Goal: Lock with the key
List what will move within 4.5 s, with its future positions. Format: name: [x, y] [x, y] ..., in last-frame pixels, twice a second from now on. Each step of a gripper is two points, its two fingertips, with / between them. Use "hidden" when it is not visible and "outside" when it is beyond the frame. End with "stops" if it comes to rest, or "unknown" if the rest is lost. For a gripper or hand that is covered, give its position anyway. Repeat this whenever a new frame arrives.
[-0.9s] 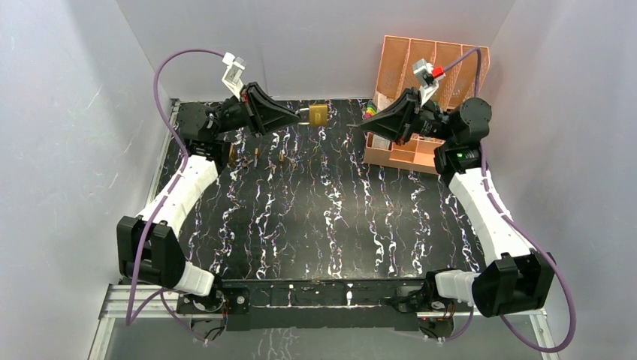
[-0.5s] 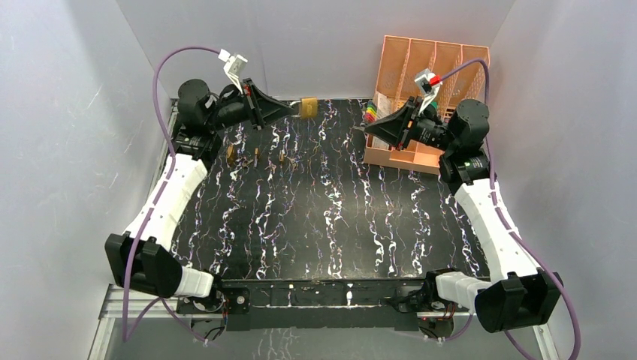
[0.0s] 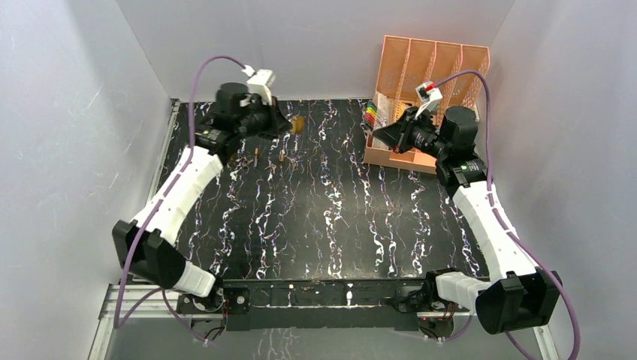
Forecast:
large brass padlock: [296, 124] [303, 153] [305, 156] stops
small silver key: [370, 132] [343, 160] [333, 164] [325, 161] [318, 157] [318, 158] [322, 164] stops
robot's left gripper: [291, 125]/[292, 125] [302, 152]/[304, 152] [305, 153]/[307, 154] [307, 156]/[309, 156] [309, 154]/[310, 155] [307, 157]/[309, 158] [298, 155]/[317, 156] [284, 134]/[314, 134] [241, 126]/[269, 126] [232, 133]/[259, 133]
robot's right gripper: [373, 131]/[373, 131] [346, 156]/[346, 156] [332, 164]/[332, 164] [321, 156]/[321, 156] [319, 154]/[319, 154] [320, 154]/[320, 154] [319, 160]/[324, 159] [321, 149]/[342, 147] [349, 145]/[375, 142] [363, 155]/[391, 153]

